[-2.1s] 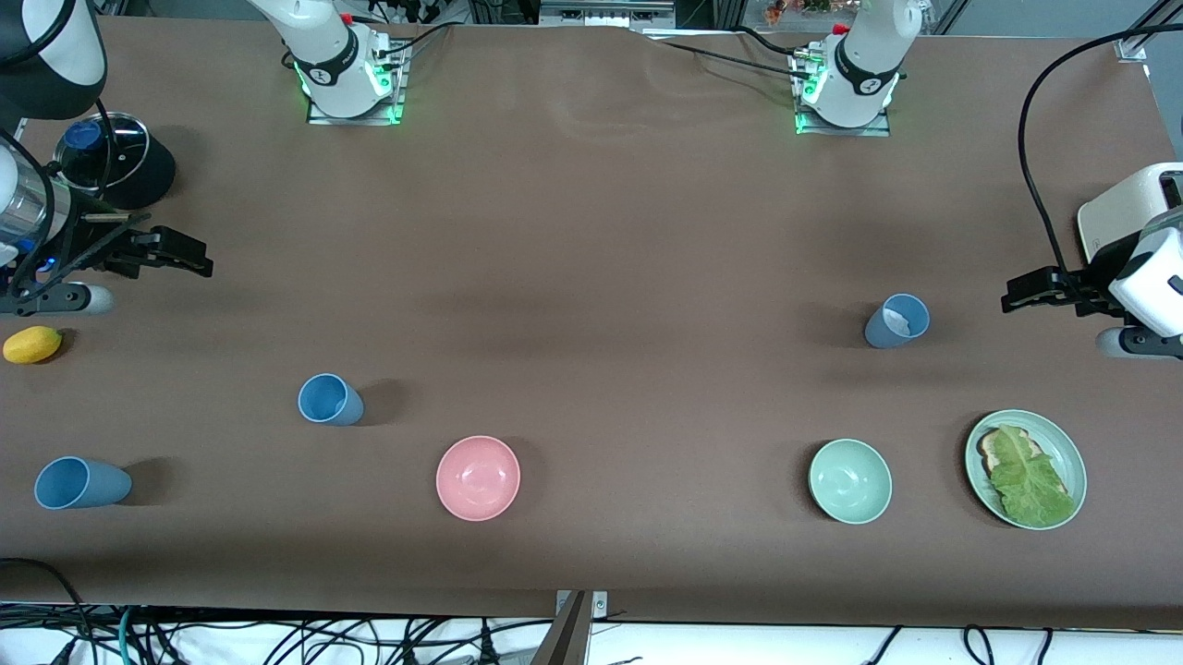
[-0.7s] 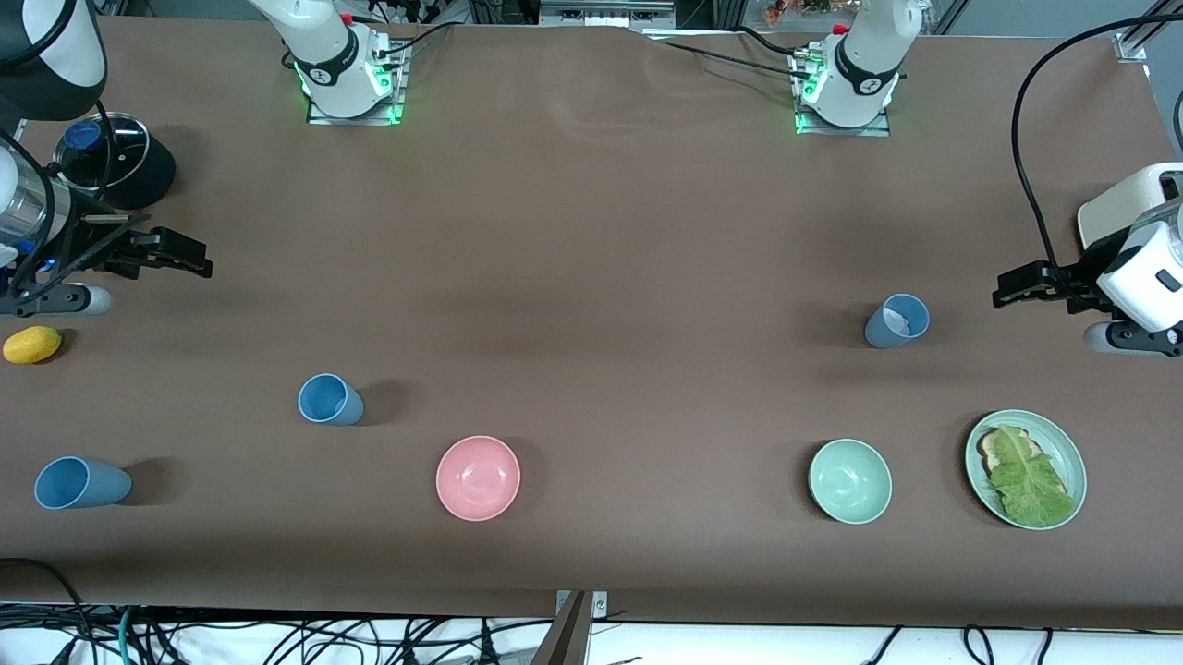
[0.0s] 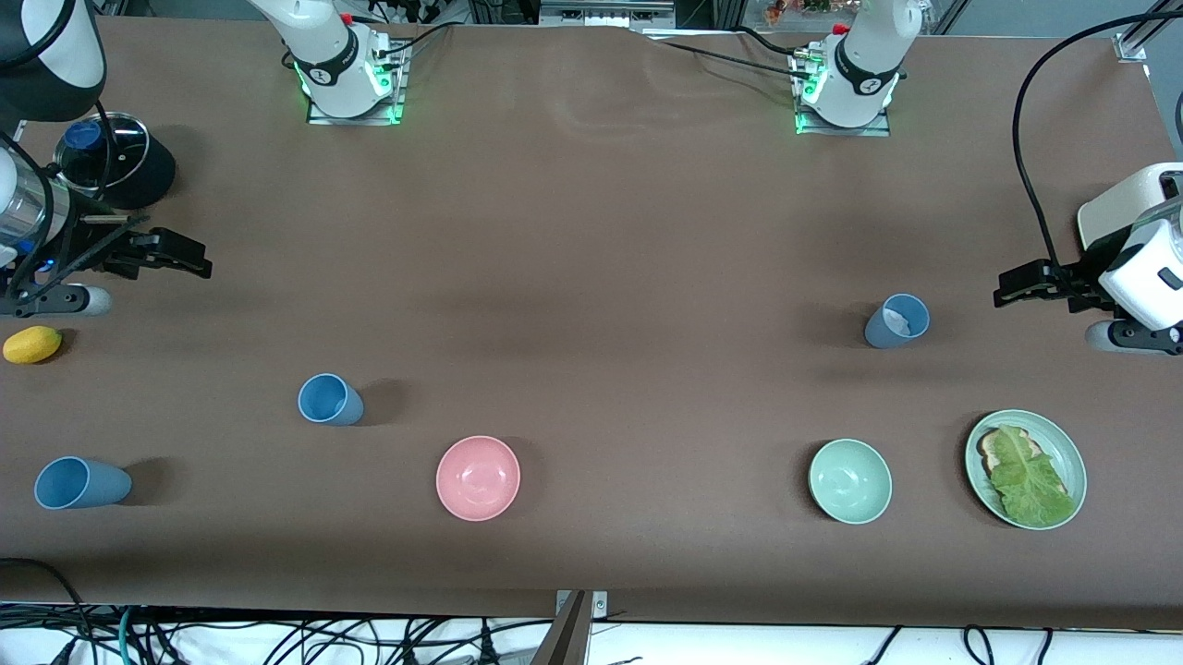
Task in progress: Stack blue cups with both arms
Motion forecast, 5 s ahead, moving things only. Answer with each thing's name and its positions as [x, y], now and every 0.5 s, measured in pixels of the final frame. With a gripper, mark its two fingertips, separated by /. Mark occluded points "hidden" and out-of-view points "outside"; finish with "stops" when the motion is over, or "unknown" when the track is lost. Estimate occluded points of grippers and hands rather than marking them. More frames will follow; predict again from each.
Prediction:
robot's left gripper: [998, 299]/[1067, 304] [999, 299]/[1068, 304] [999, 299]/[1068, 304] [999, 298]/[1068, 304] [1000, 298]/[1068, 304] [999, 298]/[1068, 304] [996, 298]/[1064, 303] [971, 315]/[1033, 317] [933, 304]/[987, 305] [909, 300]/[959, 301] [908, 305]/[940, 306]
robot's right gripper: [139, 272]/[205, 271] [140, 273]/[206, 272] [138, 273]/[205, 272] [138, 273]/[205, 272] [138, 273]/[205, 272] [138, 273]/[205, 272] [138, 273]/[205, 272] [135, 288]/[202, 288] [157, 312]/[222, 310] [187, 344]/[250, 341] [226, 375]/[283, 372]

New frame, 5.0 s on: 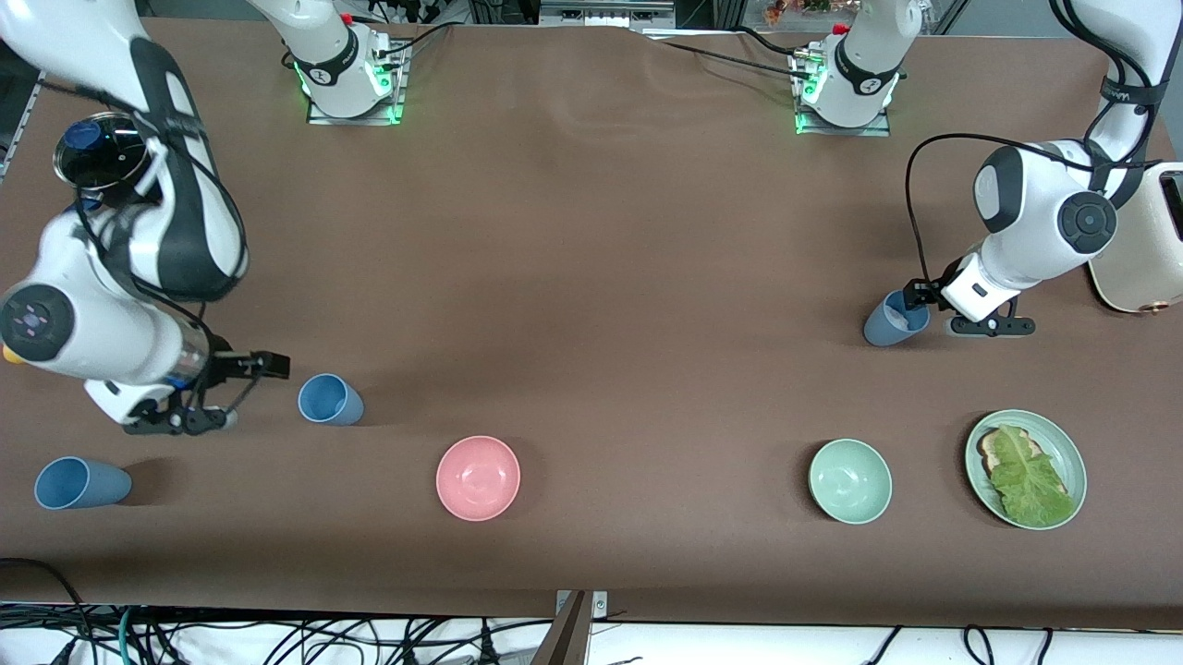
blue cup with pale interior: [896, 318] [843, 319] [789, 320] [725, 318] [653, 312] stops
blue cup: [329, 399] [330, 399] [330, 399] [331, 399] [333, 399] [348, 397] [414, 377] [561, 322] [631, 308] [657, 291] [657, 296]
robot's left gripper: [908, 305]/[939, 306] [919, 318]/[920, 318] [863, 323]/[864, 323] [729, 311]/[730, 311] [671, 309]/[671, 309] [669, 323]/[694, 318] [716, 348]/[769, 336] [844, 371]/[897, 360] [919, 354]/[977, 346] [986, 301]/[1054, 299] [990, 290]/[1062, 291]
robot's right gripper: [227, 376]/[284, 374] [254, 410]/[308, 407] [269, 408]/[319, 407] [279, 402]/[318, 402] [303, 398]/[309, 398] [315, 397]/[317, 397] [381, 377]/[384, 377] [540, 311]/[543, 312] [611, 288]/[613, 290] [643, 265]/[645, 267] [639, 273]/[641, 275]

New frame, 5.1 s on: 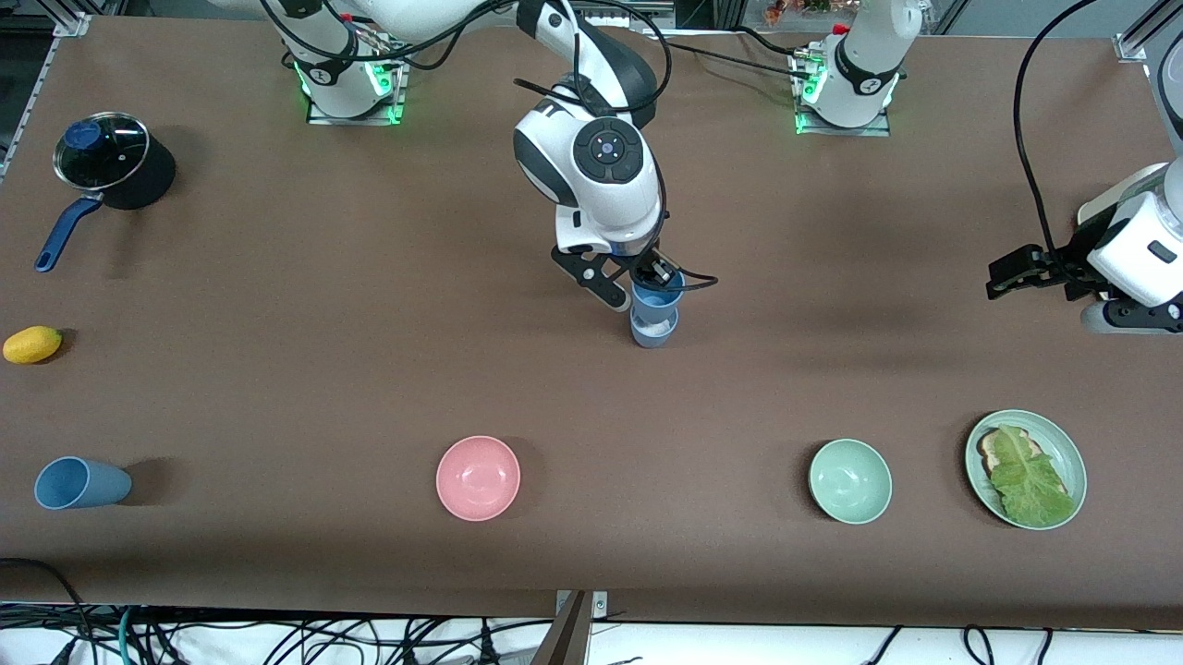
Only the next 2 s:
robot's right gripper: [640, 274]/[642, 276] [639, 282]/[641, 284] [624, 282]/[643, 297] [513, 305]/[563, 334] [269, 335]/[332, 346]

